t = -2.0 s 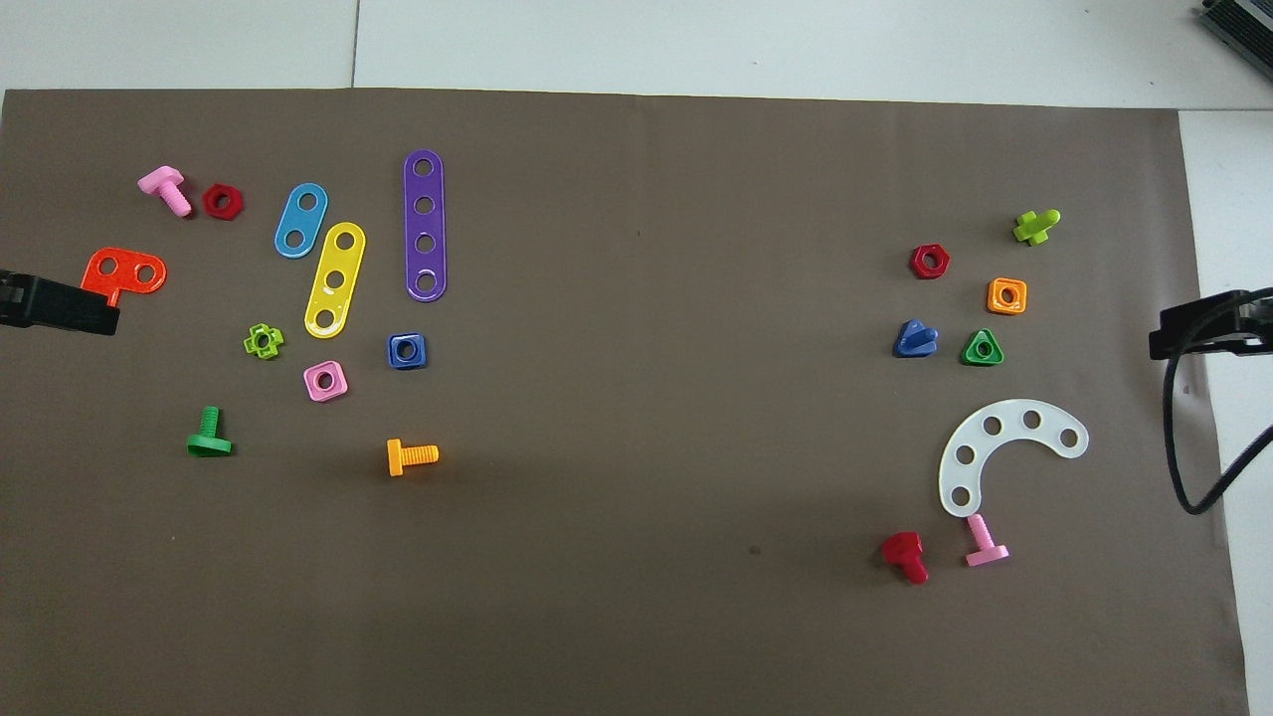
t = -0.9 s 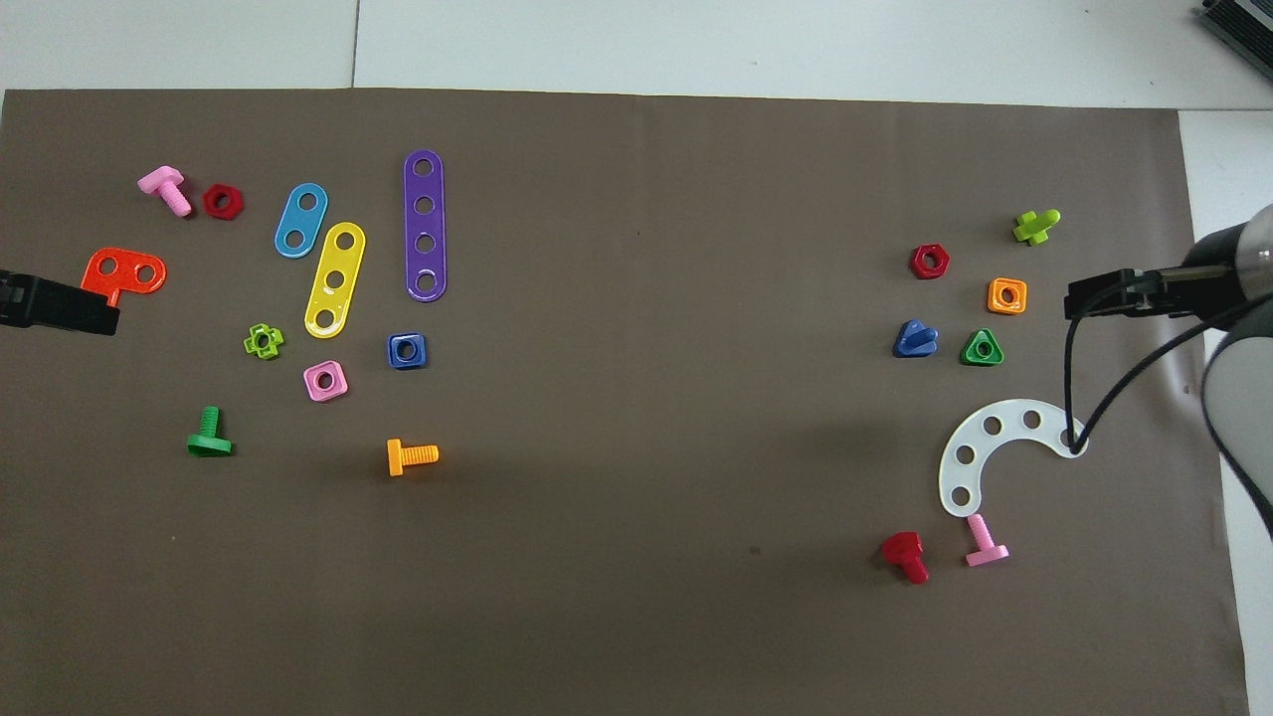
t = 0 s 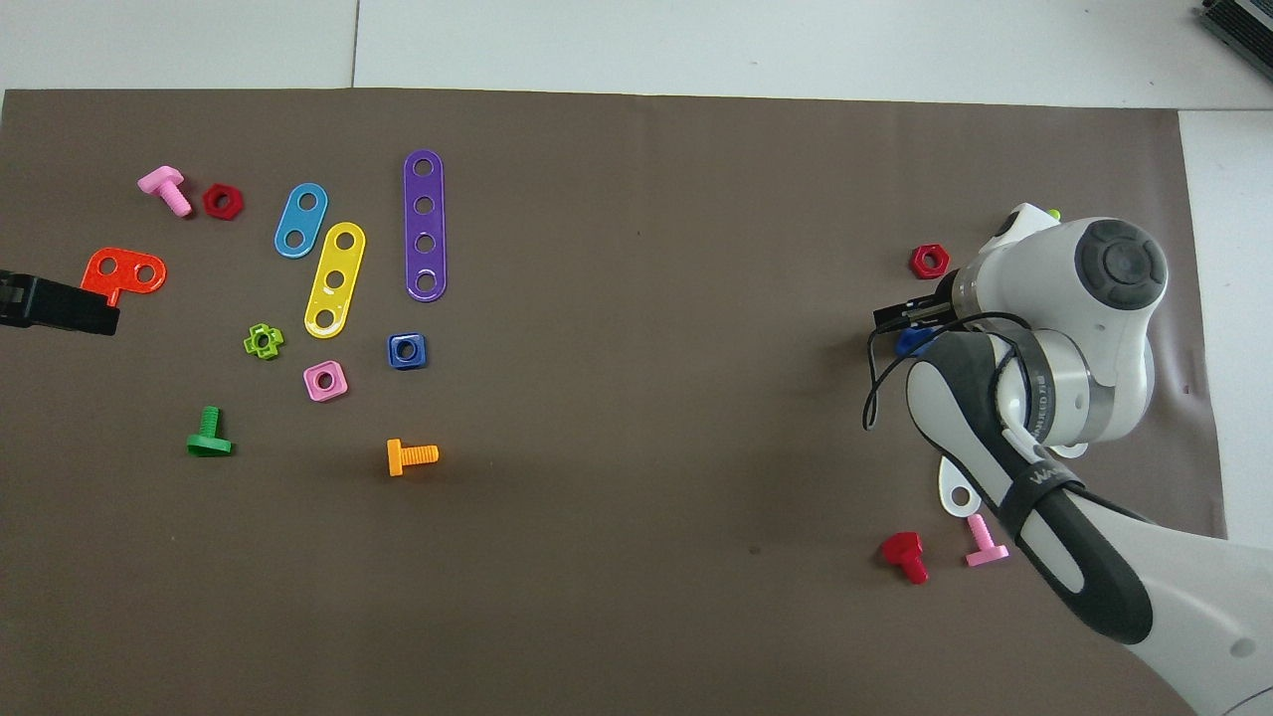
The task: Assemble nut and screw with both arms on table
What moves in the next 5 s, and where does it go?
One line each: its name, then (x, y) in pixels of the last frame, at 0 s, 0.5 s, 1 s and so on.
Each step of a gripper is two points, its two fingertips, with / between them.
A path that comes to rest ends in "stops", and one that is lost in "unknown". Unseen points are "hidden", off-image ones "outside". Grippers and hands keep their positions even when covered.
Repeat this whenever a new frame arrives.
blue triangular-head screw: (915, 340) (915, 340) (915, 340) (919, 329) (883, 294) (718, 315) hidden hidden hidden (640, 358) (640, 358)
robot's left gripper: (105, 317)/outside (105, 317)/outside (105, 318)/outside (105, 318)/outside (105, 318)/outside (105, 318)/outside (105, 318)/outside (107, 320)/outside (124, 306)/(9, 289) (212, 278)/(109, 263) (359, 282)/(277, 274)
robot's right gripper: (953, 315)/(887, 329) (933, 323)/(904, 329) (931, 326)/(905, 332) (927, 321)/(913, 325) (914, 265)/(898, 267) (734, 302)/(718, 302) (637, 347)/(622, 346) (648, 345)/(633, 344) (672, 336)/(620, 331) (844, 262)/(759, 242) (1109, 277)/(1010, 260)

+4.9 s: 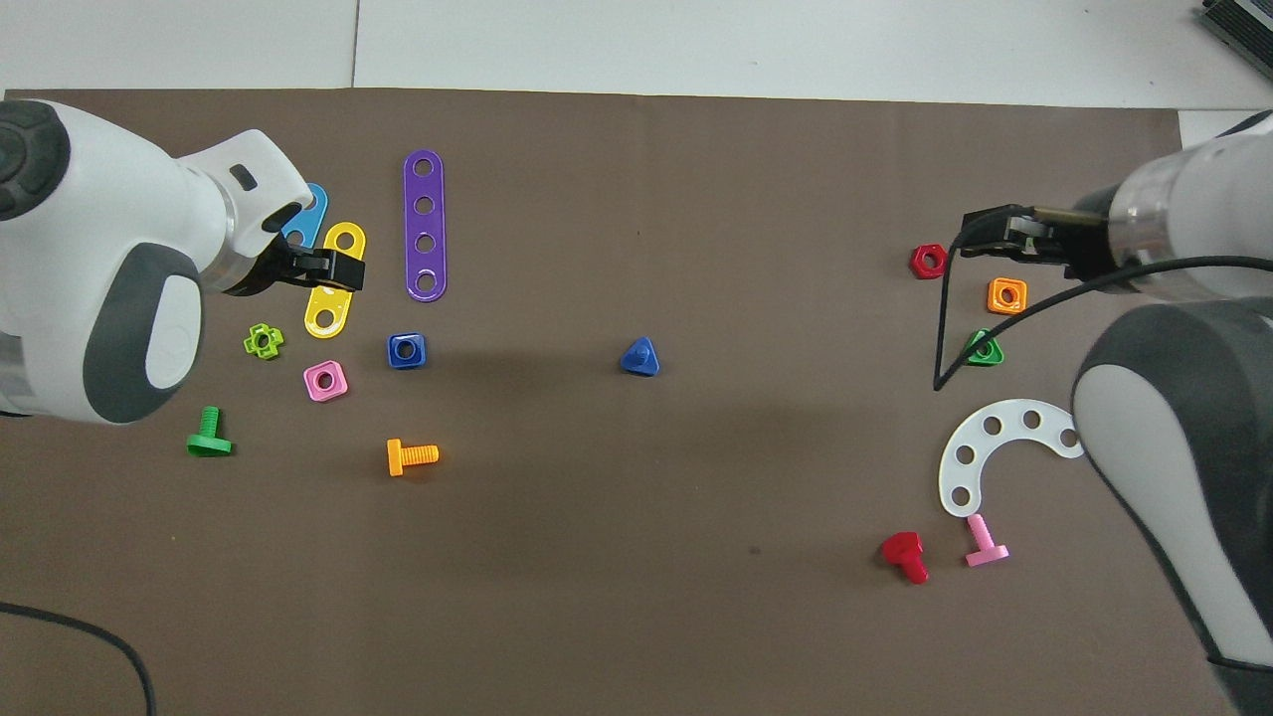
blue square nut: (406, 350) (406, 350) (406, 350) (406, 352) (421, 336) (505, 308) hidden hidden hidden hidden hidden
robot's left gripper: (347, 276)/(261, 267) (404, 306)/(330, 302) (438, 334)/(373, 332) (429, 342)/(384, 342) (435, 325)/(400, 327) (536, 293)/(500, 297) (623, 301)/(588, 306) (652, 318)/(617, 322) (652, 330)/(617, 334) stops
robot's right gripper: (1065, 263)/(969, 244) (1266, 344)/(1156, 331) outside/(1190, 360) outside/(1178, 363) outside/(1165, 366) stops

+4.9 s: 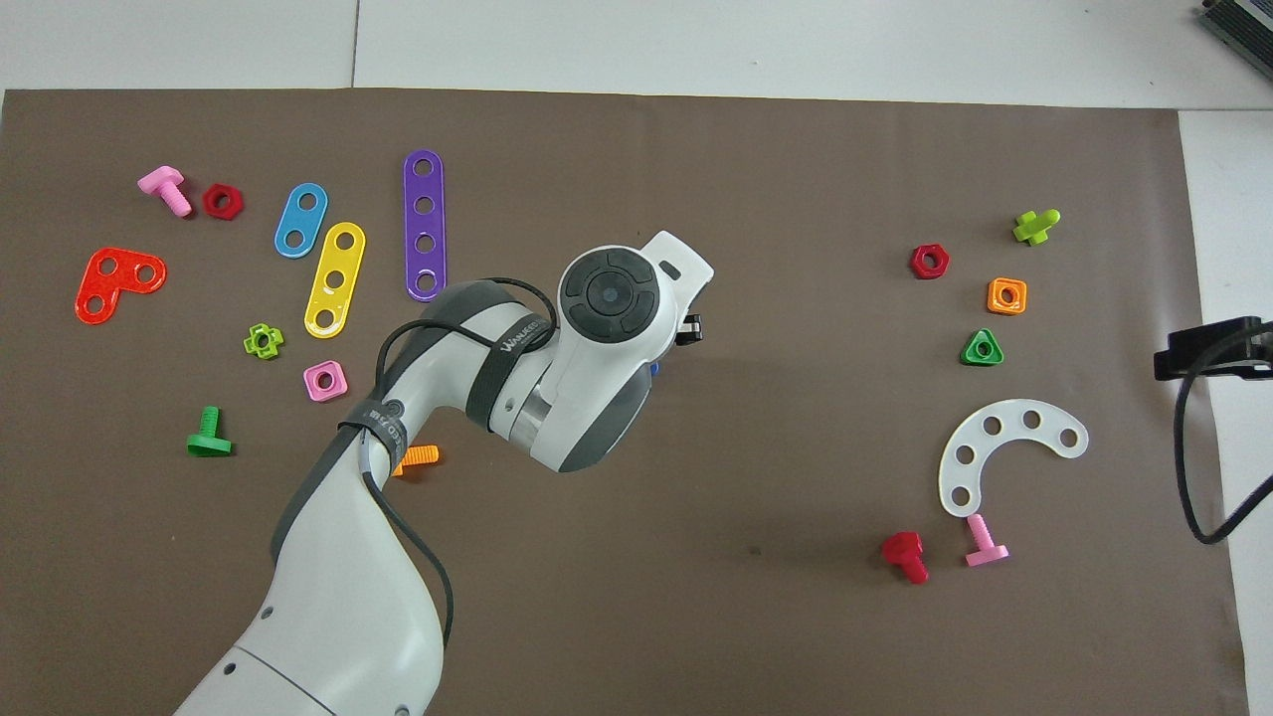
robot's left gripper: (661, 334)/(626, 338) (659, 337)/(624, 341) (659, 338)/(624, 341) (658, 339)/(623, 342) (673, 335)/(609, 340) (656, 313)/(583, 321) (470, 292)/(386, 294) (242, 286)/(145, 285) (77, 291)/outside (84, 304)/outside (87, 306)/outside

